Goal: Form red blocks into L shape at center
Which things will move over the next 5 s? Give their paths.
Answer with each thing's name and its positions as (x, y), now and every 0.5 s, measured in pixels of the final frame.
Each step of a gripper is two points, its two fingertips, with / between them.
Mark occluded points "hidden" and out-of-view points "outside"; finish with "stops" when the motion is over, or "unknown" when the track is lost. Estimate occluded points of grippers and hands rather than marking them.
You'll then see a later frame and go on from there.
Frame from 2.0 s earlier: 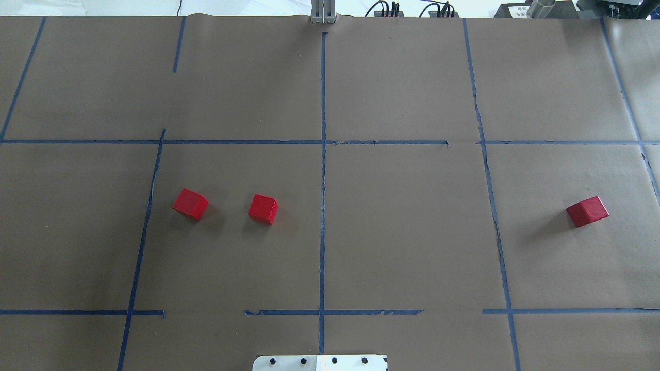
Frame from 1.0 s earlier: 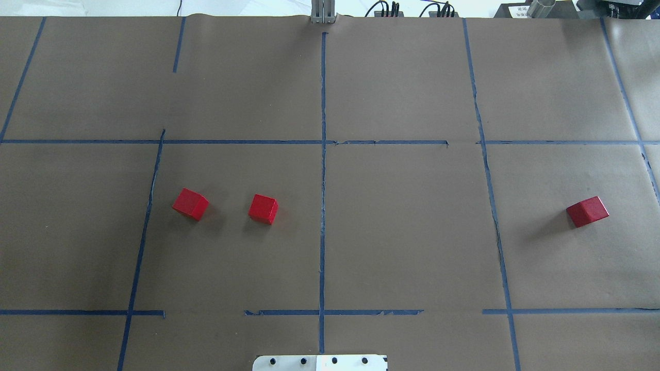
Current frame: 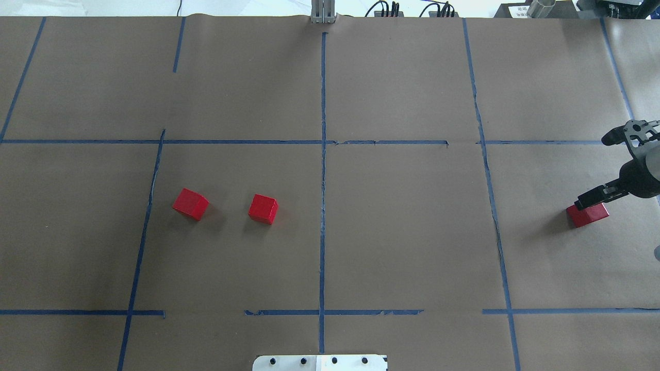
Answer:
red cube: (588, 211) (588, 211) (589, 211) (542, 184) (422, 179) (348, 191) (318, 208) (322, 211) stops
robot's right gripper: (576, 208)/(608, 198) (571, 221)/(603, 210) (570, 218)/(589, 211) (524, 193)/(544, 187) (411, 183)/(433, 182) (333, 194)/(355, 196) (306, 211)/(328, 213) (310, 216)/(332, 217) (310, 218)/(335, 219) (306, 220)/(334, 221) (301, 202)/(340, 203)

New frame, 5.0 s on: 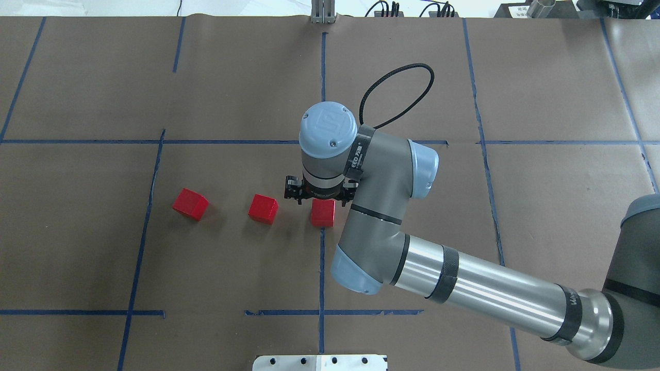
robot's left gripper: outside outside outside outside outside/(3, 126) (106, 130)/(137, 149) (207, 181)/(243, 197) (240, 201)/(277, 213) (244, 204)/(280, 212) (251, 203)/(284, 210) (259, 203)/(279, 207)
robot's right gripper: (301, 202)/(340, 203) (334, 148)/(376, 149) (453, 101)/(491, 94) (598, 111)/(631, 96) outside outside stops

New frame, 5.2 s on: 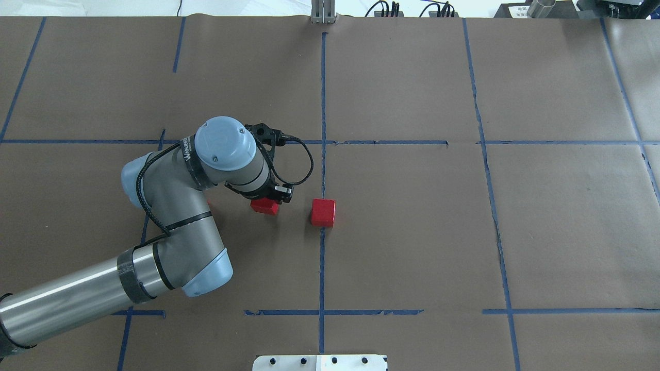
red cube: (266, 201) (293, 181) (312, 177) (323, 184) (325, 188) stops
robot's left gripper: (260, 197)/(281, 201) (283, 178)/(305, 179) (303, 172)/(325, 173) (315, 181)/(337, 182) (317, 188)/(338, 189) stops

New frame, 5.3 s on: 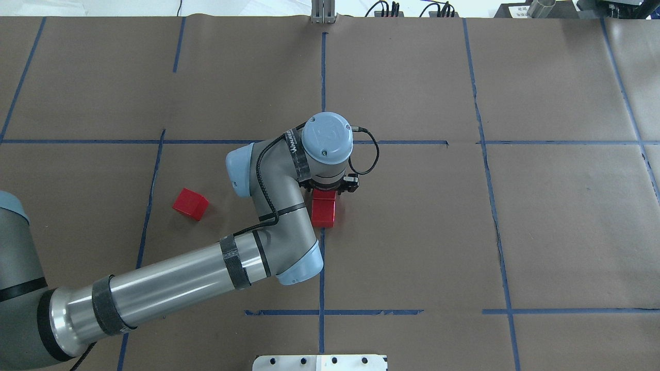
red cube: (191, 204) hidden hidden (191, 204) (191, 204) (191, 204) (192, 205) (196, 207) (219, 199) (240, 191) (259, 183)
robot's left gripper: (311, 188)/(340, 191) (309, 172)/(347, 175) (263, 155)/(303, 159) (192, 164)/(229, 176) (168, 177)/(204, 189) (176, 190)/(211, 201) (180, 203)/(215, 214) (189, 206)/(215, 214) (211, 202)/(233, 205) (237, 195)/(257, 183) (254, 196)/(266, 175)

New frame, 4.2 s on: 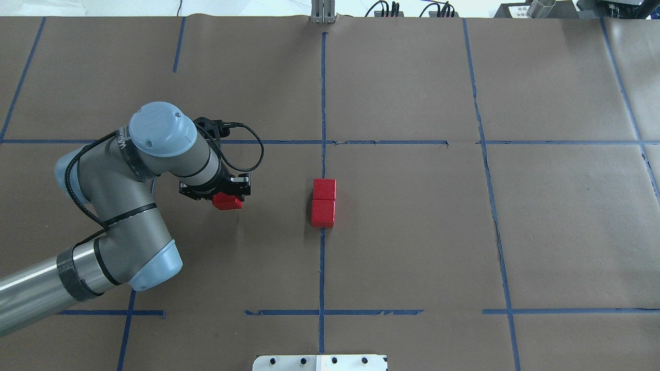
red cube: (227, 197) (246, 189) (264, 184) (279, 188) (295, 191) (301, 192) stops
robot's left gripper: (220, 200)/(242, 198) (244, 194)/(263, 179) (258, 197)/(265, 175) (279, 195)/(279, 174) (297, 205)/(297, 184) (303, 206)/(303, 185) (303, 204)/(303, 184) stops

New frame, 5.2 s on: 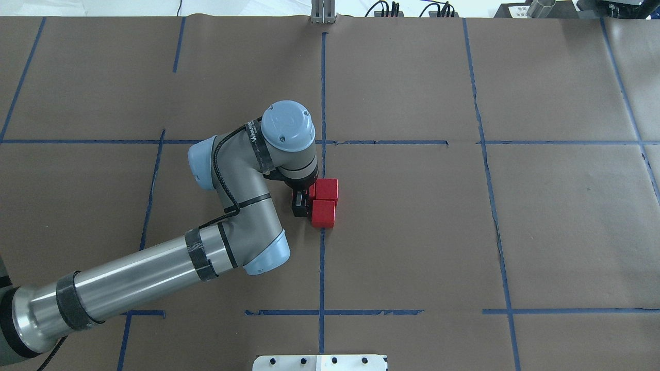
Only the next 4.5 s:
robot's left gripper: (305, 208)/(307, 178) (304, 212)/(309, 176) (257, 217)/(277, 180) (172, 196)/(211, 172) (66, 156)/(113, 154) outside outside outside outside outside

